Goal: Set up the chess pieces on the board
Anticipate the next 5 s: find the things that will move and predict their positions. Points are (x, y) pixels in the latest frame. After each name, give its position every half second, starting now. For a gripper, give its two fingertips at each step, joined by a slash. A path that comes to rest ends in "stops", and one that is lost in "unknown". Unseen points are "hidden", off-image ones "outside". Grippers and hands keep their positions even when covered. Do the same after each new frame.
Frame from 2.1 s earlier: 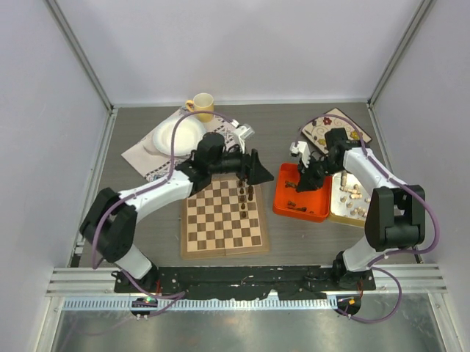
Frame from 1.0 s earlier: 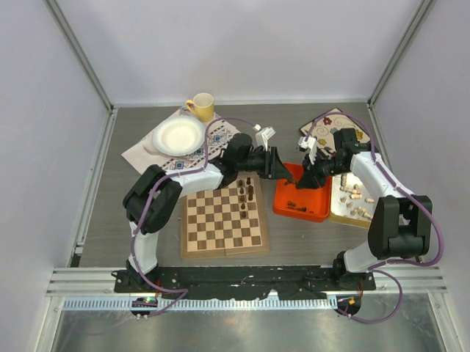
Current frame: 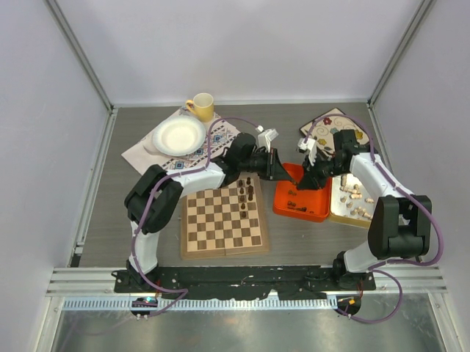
dark brown chess piece: (292, 192) (302, 199) stops
robot's left gripper: (289, 177)/(291, 178) (283, 178)/(285, 178) (255, 198)/(257, 199) (241, 214)/(243, 215) (241, 217)/(244, 218) (242, 220)/(245, 220) (243, 220)/(246, 221) (241, 221)/(246, 222) (242, 221)/(248, 222) (243, 222)/(248, 223) (240, 214)/(254, 217)

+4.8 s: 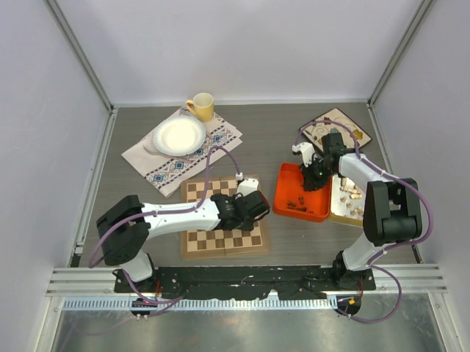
dark brown chess piece: (305, 186) (300, 175) (286, 194) hidden hidden hidden hidden (250, 175) (249, 172) (245, 170) (245, 169)
robot's left gripper: (241, 221)/(249, 222) (237, 203)/(261, 211) (262, 191)/(276, 191) (270, 195)/(278, 194) (270, 199)/(277, 198) (272, 199)/(276, 198) (269, 196)/(271, 196) (245, 179)/(246, 178) (243, 172)/(244, 172) (241, 168)/(242, 168) (239, 167)/(240, 167)
robot's right gripper: (306, 189)/(307, 187) (300, 180)/(302, 179) (284, 202)/(283, 199) (278, 200)/(278, 198) (277, 201)/(277, 198) (276, 201)/(276, 199) (278, 203)/(278, 192) (262, 173)/(265, 164) (248, 162)/(249, 163) (246, 165)/(246, 167) (246, 166)/(246, 166)

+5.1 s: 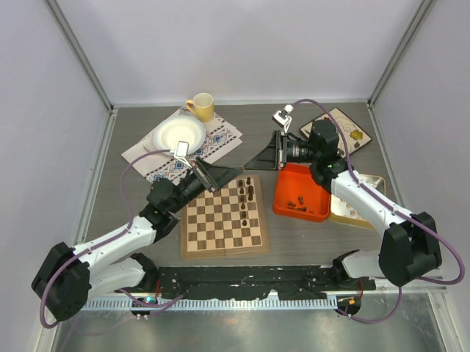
dark brown chess piece: (245, 169) (256, 174) (259, 206) (260, 212) (259, 219) (258, 222) (255, 221) stops
robot's left gripper: (239, 168)/(240, 167) (198, 167)/(217, 166) (164, 186)/(190, 191) (160, 182)/(187, 188) (157, 181)/(184, 188) stops
robot's right gripper: (246, 166)/(246, 166) (260, 172)/(260, 171) (261, 205)/(261, 203) (262, 208)/(263, 206) (260, 219)/(261, 217) (258, 223)/(258, 221) (255, 220)/(256, 218) (254, 220)/(254, 218) (253, 223)/(254, 215) (252, 218)/(252, 210) (263, 206)/(265, 197)

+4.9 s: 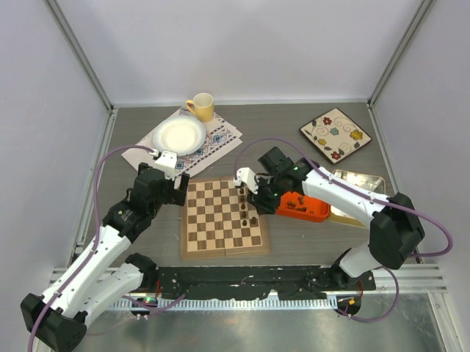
dark brown chess piece: (302, 199) (302, 199) (302, 199) (302, 199) (302, 199) (302, 199) (302, 199) hidden (286, 186) hidden hidden
robot's left gripper: (155, 180)/(182, 187) (155, 180)/(183, 186) (164, 182)/(191, 185) (182, 183)/(204, 185) (191, 184)/(212, 187) (192, 184)/(213, 188) (192, 184)/(213, 188) (192, 184)/(213, 188) (227, 194)/(238, 194) stops
robot's right gripper: (259, 213)/(260, 204) (275, 195)/(279, 187) (290, 182)/(297, 172) (294, 179)/(304, 170) (297, 191)/(305, 183) (300, 204)/(306, 198) (302, 199)/(304, 197) (298, 186)/(300, 184) (286, 186)/(286, 184) (299, 191)/(300, 188) (302, 193)/(305, 187)

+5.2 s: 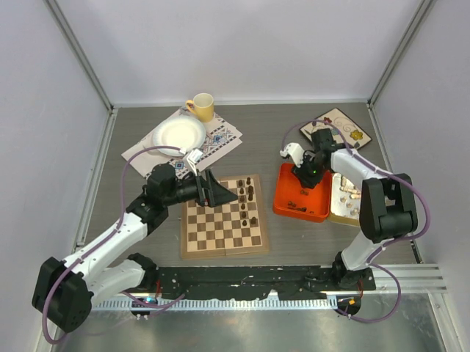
robot's left gripper: (226, 194)/(237, 196) (226, 194)/(236, 196) (225, 195)/(235, 198) (223, 197)/(234, 200) (171, 174)/(196, 179) (126, 188)/(156, 187) (112, 190)/(143, 185) stops
robot's right gripper: (303, 186)/(307, 180) (306, 197)/(308, 191) (305, 194)/(306, 191) (305, 193)/(305, 192) (279, 196)/(279, 195) (257, 224)/(256, 223) (252, 227)/(252, 226) (252, 231)/(251, 230) stops

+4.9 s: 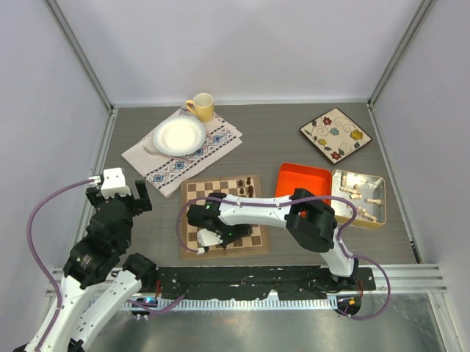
robot's left gripper: (112, 190)/(142, 186) (112, 190)/(142, 185) (112, 190)/(143, 185) (112, 190)/(143, 185) (117, 190)/(147, 186) (132, 190)/(159, 187) (136, 191)/(162, 187) (137, 192)/(163, 188) (137, 192)/(163, 188) (136, 192)/(162, 189) (126, 195)/(154, 192)
robot's right gripper: (251, 232)/(250, 229) (251, 231)/(250, 228) (250, 233)/(249, 230) (247, 235)/(245, 231) (249, 227)/(247, 222) (262, 244)/(259, 236) (253, 235)/(251, 227) (253, 236)/(251, 228) (251, 235)/(250, 232) (254, 234)/(253, 232) (249, 236)/(248, 234)

